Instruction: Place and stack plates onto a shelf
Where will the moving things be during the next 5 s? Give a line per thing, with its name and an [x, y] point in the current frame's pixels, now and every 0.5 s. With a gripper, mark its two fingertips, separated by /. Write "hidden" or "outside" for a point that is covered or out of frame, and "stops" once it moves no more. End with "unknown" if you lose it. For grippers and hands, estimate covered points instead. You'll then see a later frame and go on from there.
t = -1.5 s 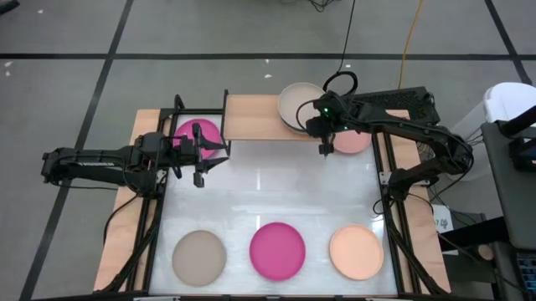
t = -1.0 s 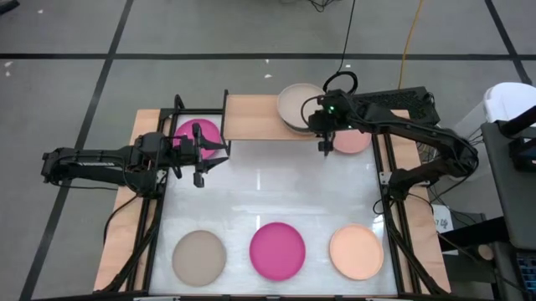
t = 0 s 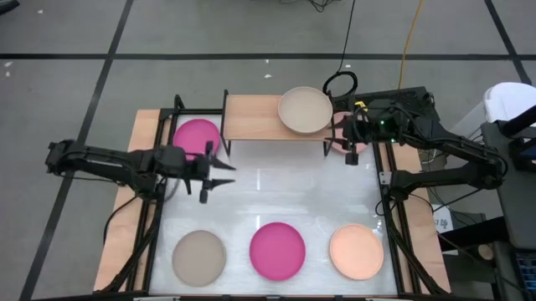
taupe plate: [199, 258] [199, 258] [199, 258] [199, 258] [200, 258] [207, 248] [238, 202] [267, 151] [294, 100] [303, 101] [294, 107]
robot's left gripper: [236, 170]/[235, 181] [218, 177]/[219, 186] [205, 172]/[208, 179] [206, 216]/[205, 225] [207, 227]/[205, 236] [207, 227]/[207, 228] [235, 184]/[235, 184] [271, 106]/[271, 107] [286, 69]/[286, 69] [294, 84]/[294, 85] [289, 79]/[291, 85]
robot's right gripper: [325, 138]/[326, 130] [321, 139]/[321, 131] [315, 141]/[315, 133] [315, 142]/[316, 135] [311, 147]/[312, 138] [311, 151]/[311, 143] [334, 130]/[335, 120] [348, 123]/[350, 112] [347, 123]/[348, 112] [343, 127]/[345, 116] [343, 128]/[344, 117]

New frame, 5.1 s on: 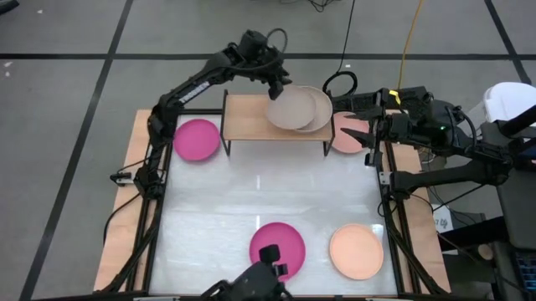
taupe plate: [291, 108] [297, 108] [302, 108] stops
robot's left gripper: [287, 75]/[290, 82] [253, 92]/[255, 100] [259, 99]/[261, 107] [229, 101]/[232, 109] [198, 135]/[203, 142] [200, 145]/[205, 151] [202, 150]/[206, 156] [206, 143]/[211, 150] [211, 143]/[215, 149] stops
robot's right gripper: [342, 128]/[344, 117] [342, 128]/[344, 117] [340, 130]/[341, 119] [330, 143]/[330, 134] [323, 146]/[324, 137] [323, 146]/[323, 137] [323, 146]/[323, 137] [328, 165]/[329, 158] [342, 158]/[344, 151] [348, 156]/[350, 149] [347, 155]/[351, 147]

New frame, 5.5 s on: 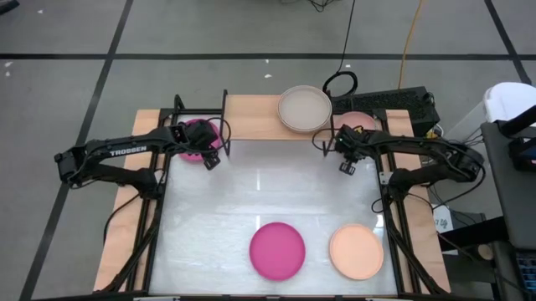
light pink plate: [356, 131] [363, 116] [348, 87] [301, 64] [253, 86] [253, 107] [252, 112] stops
robot's left gripper: [211, 143]/[215, 150] [211, 143]/[215, 150] [212, 142]/[217, 148] [214, 130]/[218, 137] [208, 126]/[213, 133] [207, 127]/[212, 134] [206, 129]/[211, 136] [203, 141]/[208, 148] [205, 152]/[209, 159] [205, 153]/[208, 157] [204, 152]/[204, 152]
robot's right gripper: [348, 153]/[349, 153] [349, 144]/[349, 144] [342, 102]/[342, 102] [301, 92]/[301, 92] [259, 111]/[259, 111] [257, 130]/[257, 130] [258, 134]/[258, 132] [257, 134]/[257, 127] [268, 138]/[268, 129] [285, 139]/[285, 130] [295, 138]/[295, 129]

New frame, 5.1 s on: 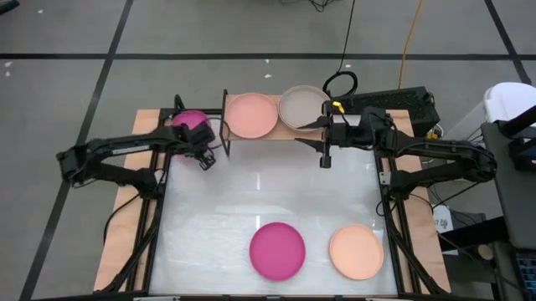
magenta plate: [191, 131] [217, 115] [244, 99] [252, 115] stops
peach plate: [357, 252] [357, 252] [357, 252] [357, 252] [357, 252] [357, 252] [357, 252] [357, 252] [357, 252] [356, 251] [323, 229]
robot's left gripper: [203, 148]/[203, 149] [201, 119]/[201, 119] [239, 125]/[239, 126] [245, 137]/[245, 138] [245, 134]/[245, 140] [246, 158]/[245, 168] [257, 189]/[255, 198] [255, 200]/[254, 208] [254, 209]/[253, 217] [257, 218]/[255, 226] [256, 217]/[255, 225]
robot's right gripper: [296, 137]/[296, 128] [296, 137]/[296, 128] [296, 134]/[297, 125] [296, 135]/[297, 125] [296, 135]/[297, 126] [299, 153]/[298, 145] [301, 185]/[300, 178] [315, 214]/[313, 207] [339, 238]/[337, 231] [342, 232]/[340, 225] [317, 206]/[317, 203]

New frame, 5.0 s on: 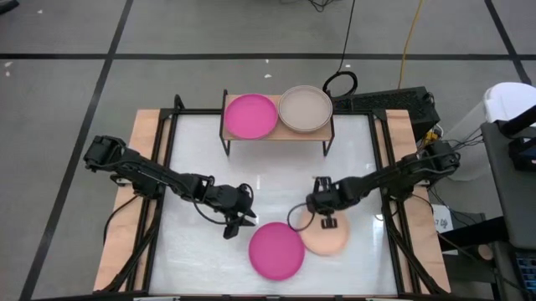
magenta plate: [276, 251] [276, 251] [276, 251] [272, 249] [256, 248] [246, 210] [243, 191] [249, 191] [249, 183] [247, 171] [248, 156]
peach plate: [323, 229] [317, 209] stops
robot's left gripper: [256, 217]/[255, 225] [254, 217]/[253, 224] [260, 228]/[259, 235] [257, 225]/[257, 232] [256, 225]/[256, 226] [245, 179]/[245, 179] [234, 177]/[234, 177] [229, 184]/[229, 189] [233, 207]/[229, 213] [236, 207]/[235, 209] [238, 169]/[238, 169]
robot's right gripper: [317, 206]/[317, 203] [308, 188]/[308, 182] [305, 183]/[305, 175] [306, 176]/[307, 167] stops

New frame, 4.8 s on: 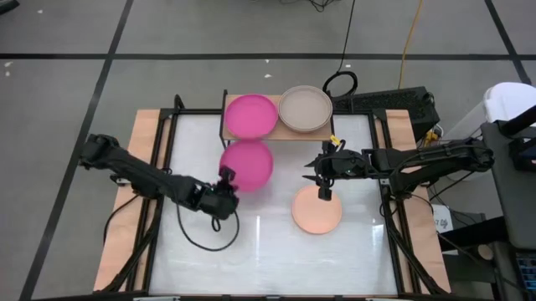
magenta plate: [251, 116] [251, 105] stops
magenta plate: [246, 165] [249, 142] [249, 115] [249, 104] stops
peach plate: [317, 209] [317, 209] [317, 209] [317, 209] [317, 209] [317, 209] [317, 209] [309, 206] [301, 203] [289, 179] [269, 122]
robot's left gripper: [237, 190]/[237, 190] [239, 178]/[239, 178] [238, 143]/[238, 143] [238, 125]/[237, 126] [238, 122]/[238, 128] [228, 110]/[230, 123] [200, 109]/[206, 122] [200, 118]/[205, 130] stops
robot's right gripper: [303, 176]/[304, 167] [303, 178]/[304, 169] [302, 178]/[303, 169] [302, 178]/[303, 169] [302, 178]/[303, 169] [303, 189]/[303, 180] [310, 225]/[307, 217] [315, 237]/[313, 229] [317, 232]/[317, 232] [290, 209]/[290, 209] [269, 130]/[269, 130]

